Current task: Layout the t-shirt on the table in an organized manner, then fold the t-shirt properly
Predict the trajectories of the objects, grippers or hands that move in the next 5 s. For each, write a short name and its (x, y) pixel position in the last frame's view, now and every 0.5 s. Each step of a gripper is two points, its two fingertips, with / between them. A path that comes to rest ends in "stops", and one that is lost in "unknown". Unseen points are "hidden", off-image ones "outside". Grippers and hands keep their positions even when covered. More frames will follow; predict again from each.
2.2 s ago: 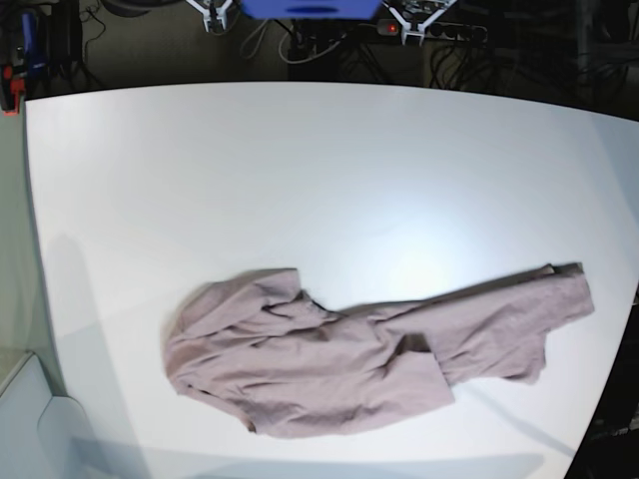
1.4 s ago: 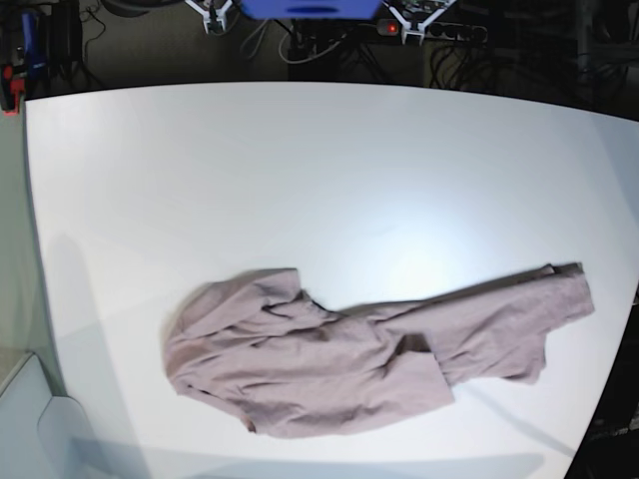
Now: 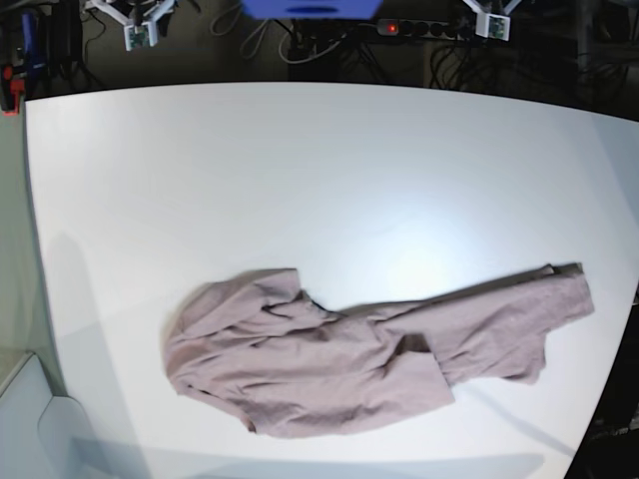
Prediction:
mauve t-shirt: (363, 349) (363, 349) (363, 349) (363, 349) (363, 347) (362, 344) (313, 322) (248, 292) (242, 288) stops
robot's left gripper: (452, 27)/(452, 27) (530, 82)/(530, 82) (538, 105)/(538, 105) (566, 104)/(566, 104) (571, 110)/(571, 110) (564, 109)/(564, 109) (563, 128)/(563, 128) (556, 138)/(556, 138) (564, 156)/(531, 165) (558, 233)/(531, 249) (520, 308)/(491, 322)
robot's right gripper: (162, 37)/(161, 37) (155, 122)/(154, 122) (198, 249)/(197, 249) (241, 342)/(210, 343) (239, 303)/(212, 305) (211, 298)/(209, 298) (96, 394)/(94, 393) (95, 275)/(94, 275) (90, 242)/(72, 236) (103, 203)/(85, 197) (110, 185)/(92, 179)

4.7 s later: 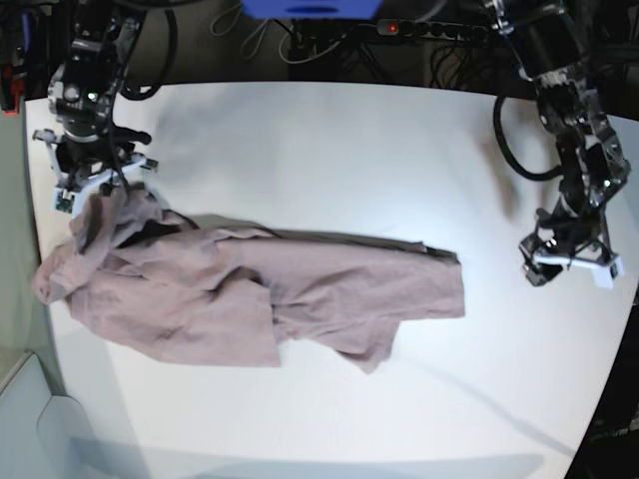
mauve t-shirt: (242, 287) (242, 287) (258, 291) (279, 295) (293, 296) (296, 293) (296, 293) (296, 293) (296, 293) (294, 291) (278, 277)
robot's left gripper: (556, 261)/(532, 280) (499, 303)/(469, 315) (467, 300)/(454, 304) (482, 354)/(482, 354) outside (471, 431)/(471, 431) (494, 338)/(474, 342) (542, 281)/(521, 290) (529, 270)/(509, 279) (531, 270)/(510, 279) (520, 280)/(499, 289)
robot's right gripper: (109, 193)/(91, 187) (109, 186)/(91, 180) (110, 189)/(92, 183) (105, 196)/(87, 191) (103, 194)/(86, 189) (94, 185)/(77, 178) (92, 196)/(75, 189) (115, 244)/(97, 239) (146, 253)/(127, 250) (121, 232)/(119, 232) (132, 160)/(131, 160)

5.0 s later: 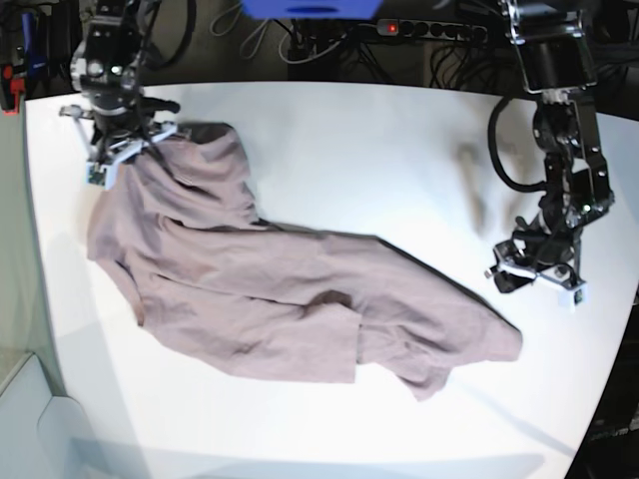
robot's left gripper: (520, 280)/(499, 289) (521, 278)/(500, 287) (507, 248)/(484, 252) (513, 202)/(490, 207) (533, 224)/(509, 227) (536, 172)/(513, 175) (555, 164)/(532, 170) (557, 174)/(535, 180) (558, 180)/(536, 187) (558, 182)/(536, 189) (560, 193)/(538, 200)
robot's right gripper: (132, 160)/(131, 160) (117, 148)/(107, 145) (75, 213)/(55, 206) (130, 257)/(107, 253) (246, 301)/(224, 307) (215, 362)/(195, 367) (209, 357)/(190, 363) (198, 348)/(177, 354) (179, 337)/(177, 337) (115, 430)/(113, 429) (122, 357)/(121, 356)

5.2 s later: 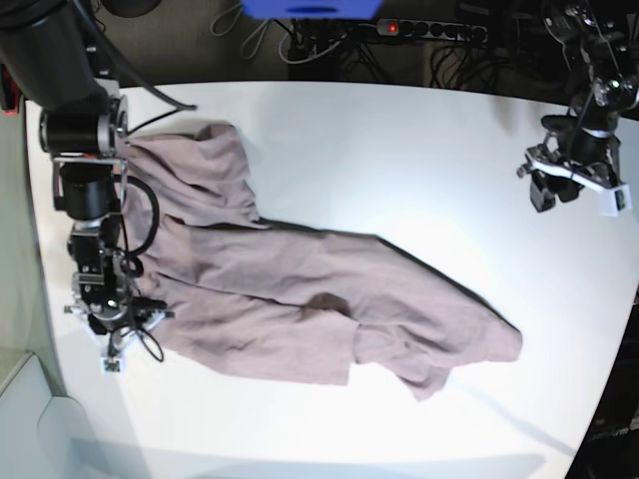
mauve t-shirt: (278, 277) (279, 276) (289, 269) (277, 246) (247, 232) (243, 228) (243, 228) (243, 228) (243, 228) (240, 236) (234, 252)
robot's right gripper: (137, 336)/(122, 334) (169, 321)/(144, 319) (166, 262)/(163, 262) (119, 299)/(116, 299) (53, 255)/(51, 254) (58, 255)/(37, 246) (210, 279)/(187, 284) (245, 284)/(214, 294) (261, 278)/(231, 288) (238, 297)/(237, 298) (179, 390)/(177, 390)

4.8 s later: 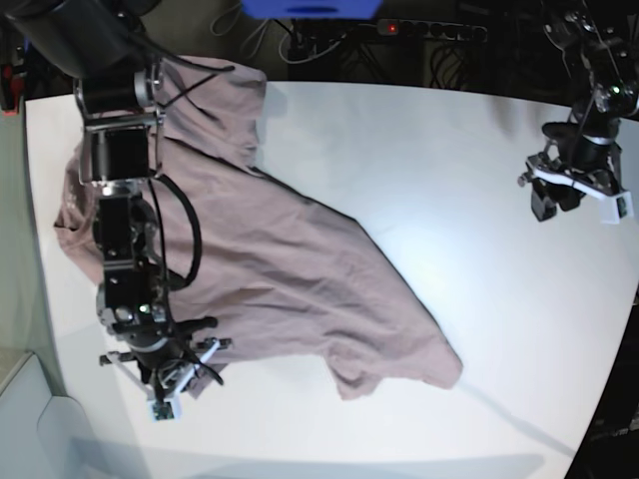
mauve t-shirt: (238, 245) (230, 261) (193, 269) (180, 255) (180, 255) (180, 255) (180, 255) (180, 255) (183, 252) (190, 245) (235, 221)
robot's left gripper: (560, 211)/(537, 218) (560, 212)/(537, 219) (565, 240)/(543, 247) (566, 261)/(544, 269) (565, 247)/(543, 255) (585, 226)/(564, 235) (589, 201)/(568, 210) (596, 198)/(575, 207) stops
robot's right gripper: (185, 384)/(183, 384) (145, 405)/(143, 404) (56, 382)/(55, 381) (64, 334)/(63, 333) (169, 355)/(165, 355) (239, 346)/(235, 347) (316, 332)/(304, 338) (320, 322)/(282, 342) (318, 314)/(285, 334) (301, 302)/(300, 303) (381, 289)/(379, 291)

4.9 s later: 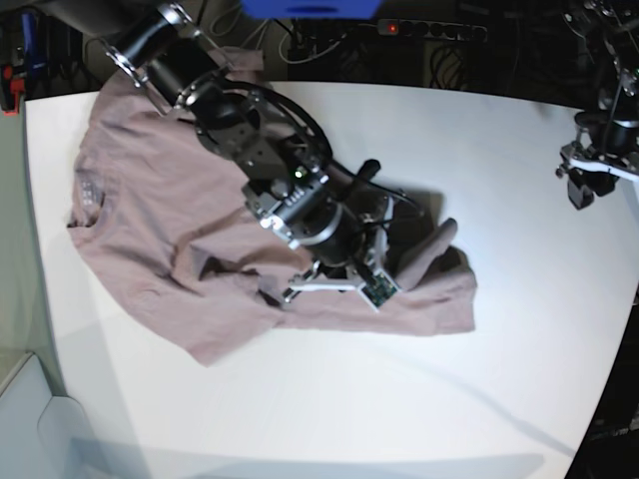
mauve t-shirt: (238, 222) (225, 220) (223, 220) (223, 220) (223, 220) (223, 220) (231, 226) (246, 237) (239, 233) stops
robot's left gripper: (596, 196)/(575, 206) (595, 196)/(575, 206) (595, 203)/(575, 213) (561, 242)/(539, 250) (441, 294)/(416, 301) (416, 310)/(392, 319) (386, 328)/(386, 328) outside (386, 438)/(341, 440) (415, 401)/(357, 400) (414, 342)/(357, 336)
robot's right gripper: (379, 285)/(377, 286) (324, 357)/(322, 358) (262, 338)/(245, 342) (267, 354)/(235, 363) (232, 310)/(199, 323) (187, 286)/(154, 294) (181, 251)/(148, 260) (165, 240)/(131, 248) (165, 222)/(131, 230) (187, 217)/(153, 226) (188, 227)/(154, 235)

